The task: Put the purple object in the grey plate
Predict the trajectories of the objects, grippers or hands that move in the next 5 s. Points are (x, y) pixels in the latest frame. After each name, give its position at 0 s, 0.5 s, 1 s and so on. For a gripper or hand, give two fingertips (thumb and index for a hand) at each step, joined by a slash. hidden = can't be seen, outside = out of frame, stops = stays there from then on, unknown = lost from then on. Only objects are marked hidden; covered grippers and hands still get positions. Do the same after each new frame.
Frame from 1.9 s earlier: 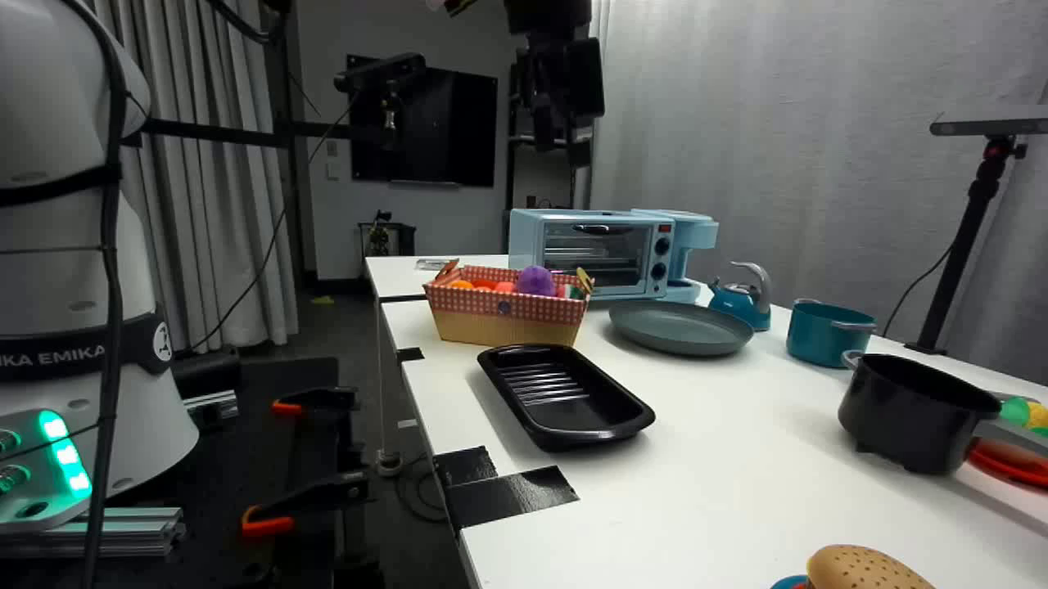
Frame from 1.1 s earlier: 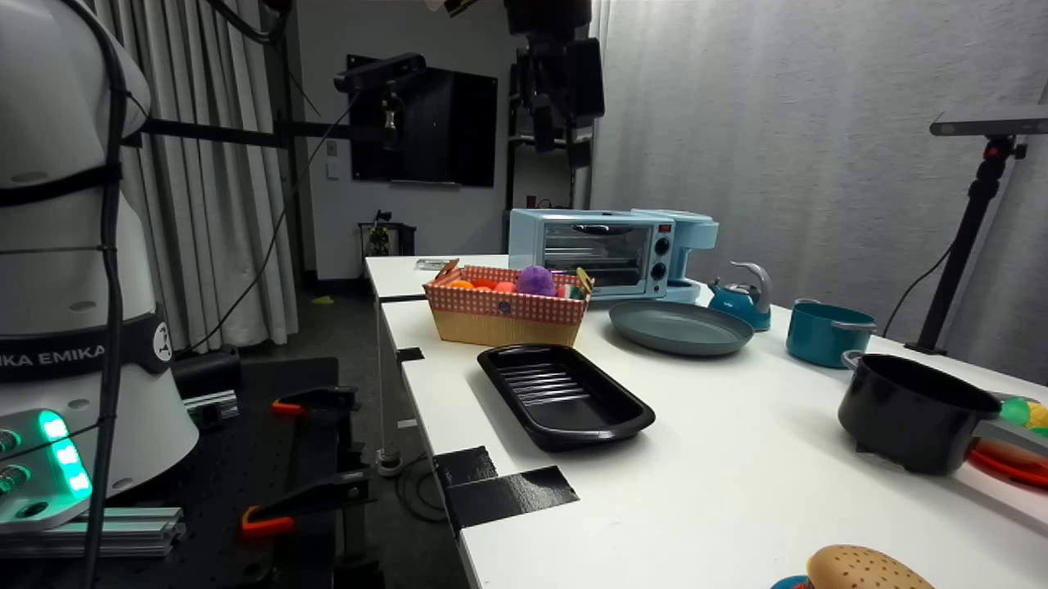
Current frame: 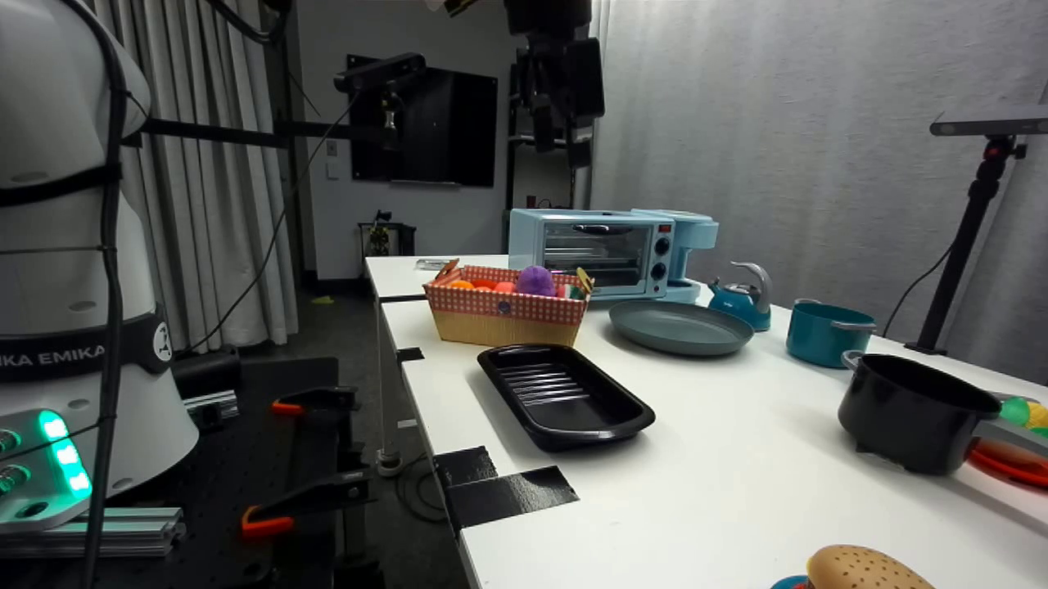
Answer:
gripper: (580, 168)/(548, 154) (578, 168)/(546, 154) (552, 188)/(522, 173) (530, 215)/(501, 198) (513, 243)/(479, 225) (492, 258)/(454, 242) (492, 264)/(450, 248) (499, 268)/(454, 252) (499, 268)/(454, 252) (507, 267)/(463, 252) (522, 278)/(477, 265)

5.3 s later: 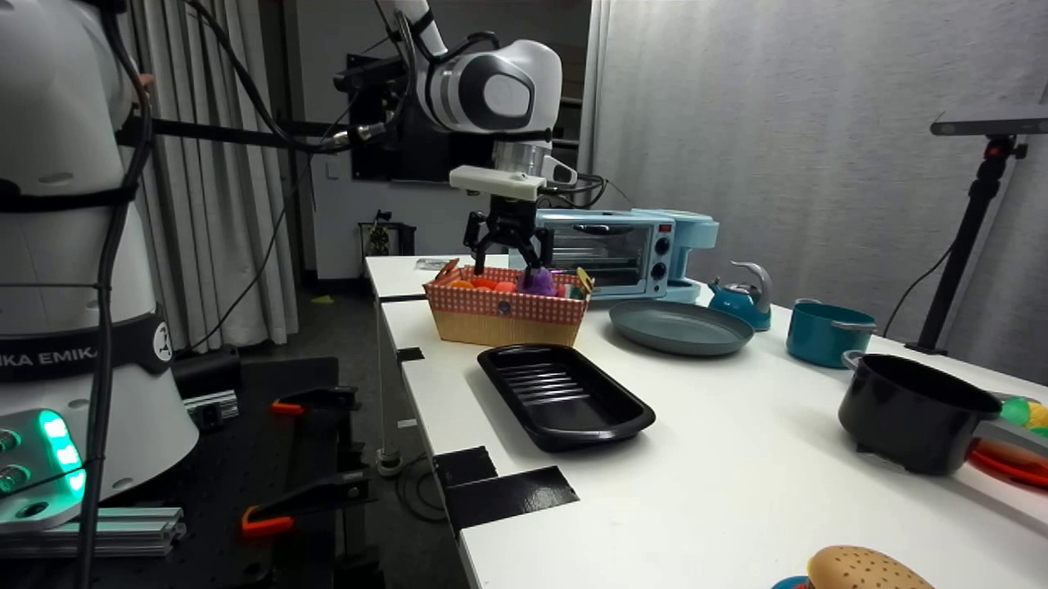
purple plush ball: (537, 285) (547, 281) (544, 281) (543, 282) (542, 283) (550, 277) (572, 249) (594, 221) (612, 218) (627, 237) (646, 252)
gripper: (526, 287)/(482, 275) (550, 279)/(504, 273) (563, 272)/(516, 268) (560, 280)/(514, 275) (555, 288)/(522, 283) (551, 286)/(540, 284) (559, 264)/(551, 263) (590, 221)/(582, 221) (615, 205)/(606, 206) (625, 229)/(616, 230) (651, 250)/(639, 252)

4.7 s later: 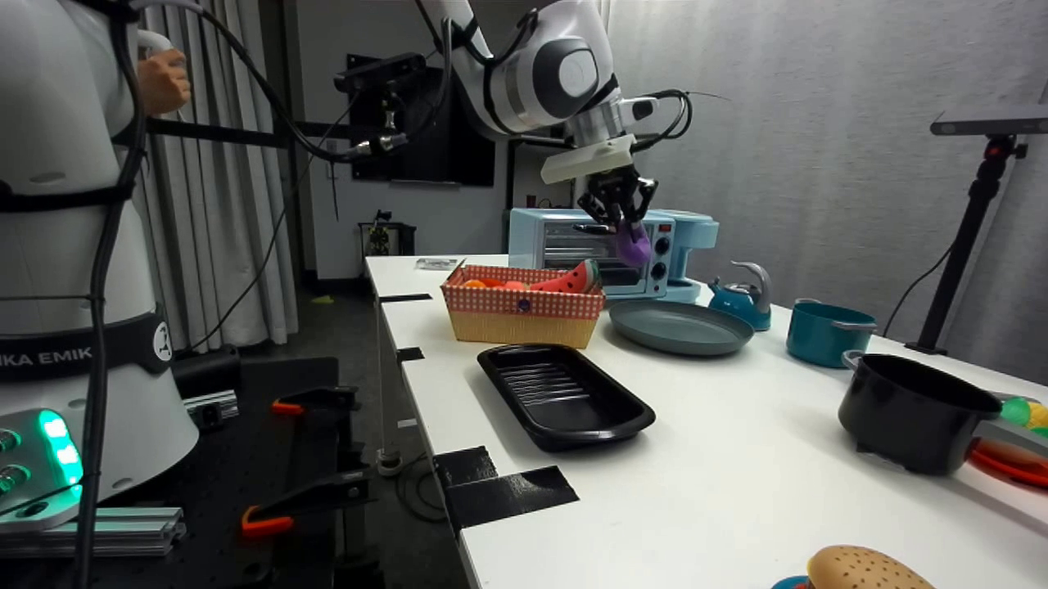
purple plush ball: (634, 245) (657, 258) (663, 301) (684, 314) stops
human hand: (156, 52)/(185, 59) (154, 46)/(189, 47) (145, 37)/(175, 34) outside outside outside outside outside outside outside outside
gripper: (634, 240)/(625, 242) (668, 251)/(643, 255) (679, 242)/(632, 252) (680, 232)/(634, 242) (682, 214)/(634, 227) (680, 196)/(630, 210) (660, 194)/(610, 208) (637, 193)/(587, 205) (623, 196)/(573, 206) stops

